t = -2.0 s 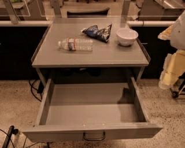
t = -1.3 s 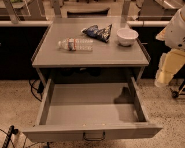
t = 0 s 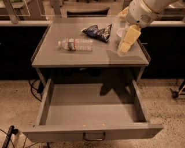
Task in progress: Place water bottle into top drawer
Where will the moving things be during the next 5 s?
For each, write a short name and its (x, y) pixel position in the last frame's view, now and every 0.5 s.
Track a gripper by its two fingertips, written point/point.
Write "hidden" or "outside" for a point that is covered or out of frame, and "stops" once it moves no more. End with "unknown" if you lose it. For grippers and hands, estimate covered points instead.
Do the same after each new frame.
robot gripper: (121, 54)/(118, 16) (113, 52)/(112, 19) (105, 51)/(107, 21) (97, 50)/(101, 23) (88, 49)/(94, 26) (82, 51)/(88, 30) (78, 54)/(84, 35) (78, 52)/(83, 37) (79, 50)/(82, 40) (79, 50)/(82, 40) (82, 48)/(85, 39)

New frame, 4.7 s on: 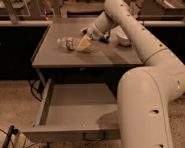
clear plastic water bottle: (75, 44) (81, 41) (89, 43) (97, 50) (106, 62) (108, 69) (103, 72) (96, 76) (92, 85) (92, 89) (92, 93)
robot gripper: (79, 50)/(82, 40) (84, 47)/(87, 38) (93, 49)/(96, 39) (102, 57)/(105, 46) (110, 70)/(113, 59) (112, 78)/(115, 66) (107, 81)/(111, 69) (100, 84)/(104, 73) (97, 92)/(101, 81) (96, 96)/(100, 86) (95, 100)/(99, 90)

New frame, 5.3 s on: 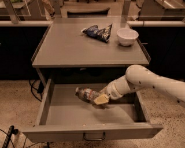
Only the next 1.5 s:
clear plastic water bottle: (92, 96) (92, 96) (92, 97) (90, 105)
robot gripper: (95, 102)/(98, 93) (95, 103)/(98, 93) (95, 103)/(98, 94) (94, 110)/(100, 91)

